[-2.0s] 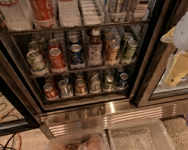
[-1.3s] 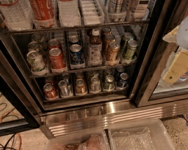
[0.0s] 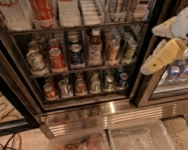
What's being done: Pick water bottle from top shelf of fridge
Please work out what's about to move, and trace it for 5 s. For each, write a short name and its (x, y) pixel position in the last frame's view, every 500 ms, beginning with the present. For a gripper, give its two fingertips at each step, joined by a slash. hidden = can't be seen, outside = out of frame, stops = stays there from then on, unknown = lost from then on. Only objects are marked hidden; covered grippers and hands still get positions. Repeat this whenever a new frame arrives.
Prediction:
robot gripper with yellow fingers: (142, 70)/(153, 30) (130, 68)/(143, 28) (115, 64)/(130, 24) (99, 60)/(117, 19) (83, 55)/(104, 14) (66, 52)/(97, 13) (46, 50)/(82, 14) (28, 49)/(66, 13) (23, 52)/(61, 16) (13, 54)/(56, 18) (1, 52)/(49, 13)

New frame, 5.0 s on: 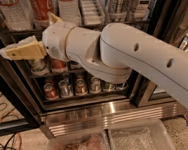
robot gripper with yellow fingers: (1, 52)/(49, 13) (0, 52)/(45, 13) (0, 51)/(43, 13) (0, 49)/(43, 13) (0, 47)/(43, 13) (0, 44)/(37, 11) (0, 42)/(31, 8) (0, 39)/(25, 8) (0, 37)/(21, 10) (0, 33)/(20, 12) (0, 30)/(22, 11)

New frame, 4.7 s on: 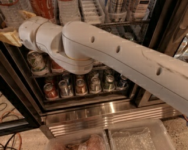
clear plastic water bottle: (14, 11) (14, 11) (14, 11) (13, 10) (12, 10) (12, 9) (11, 9) (11, 9) (11, 8) stops
robot gripper with yellow fingers: (0, 32)/(19, 12) (0, 29)/(23, 10) (0, 26)/(27, 8) (0, 25)/(26, 8) (0, 22)/(22, 6) (0, 18)/(21, 5) (0, 16)/(20, 5) (0, 14)/(20, 5) (0, 14)/(20, 4) (0, 13)/(19, 2) (0, 14)/(20, 1)

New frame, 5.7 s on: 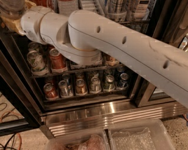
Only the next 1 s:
clear plastic water bottle: (12, 8) (12, 14) (12, 19)
robot gripper with yellow fingers: (0, 16)/(22, 1) (0, 26)/(23, 9) (1, 35)/(23, 17)

